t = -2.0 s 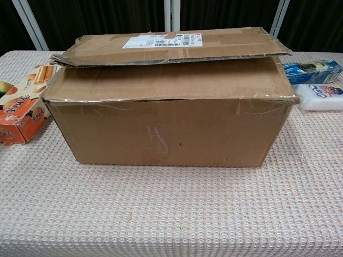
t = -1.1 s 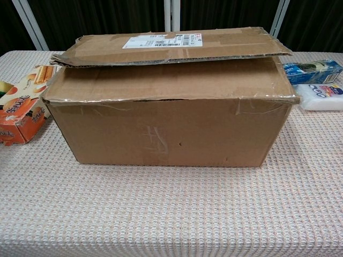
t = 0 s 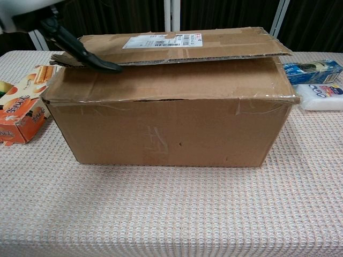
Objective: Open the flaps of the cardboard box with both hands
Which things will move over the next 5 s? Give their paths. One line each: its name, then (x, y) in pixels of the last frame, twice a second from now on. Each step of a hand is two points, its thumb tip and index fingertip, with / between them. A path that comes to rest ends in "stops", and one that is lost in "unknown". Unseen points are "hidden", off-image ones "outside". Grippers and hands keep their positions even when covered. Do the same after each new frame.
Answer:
brown cardboard box: (170, 99) (170, 99) (169, 94) (169, 91) (170, 92) (170, 96) stops
left robot hand: (121, 69)/(111, 5) (144, 72)/(134, 9) (140, 17)/(134, 0) (145, 1)/(139, 0) outside outside outside outside outside outside outside

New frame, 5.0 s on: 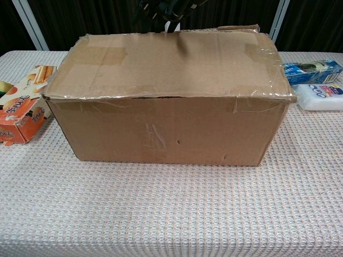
brown cardboard box: (170, 96) (170, 96) (170, 93) (170, 93) (171, 104) (172, 116) (172, 116) (172, 116) (191, 114) (195, 113) (198, 111)
right robot hand: (161, 8)/(169, 34) (162, 3)/(171, 29) outside outside outside (205, 3)/(177, 23) (196, 23)/(162, 57) (188, 34)/(154, 66) (211, 35)/(193, 72) outside outside

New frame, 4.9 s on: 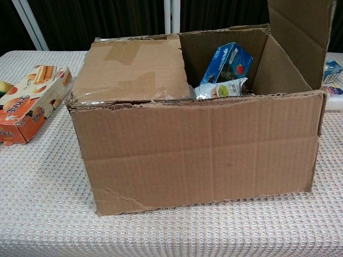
brown cardboard box: (198, 111) (199, 111) (197, 114) (197, 114) (197, 114) (197, 114) (197, 114) (197, 114) (188, 114) (173, 114) (162, 113)
left robot hand: outside outside outside outside outside (192, 2)/(196, 0) (236, 63)/(232, 57) (221, 77)/(214, 71) (196, 63)/(189, 57) (181, 54)/(176, 46) outside

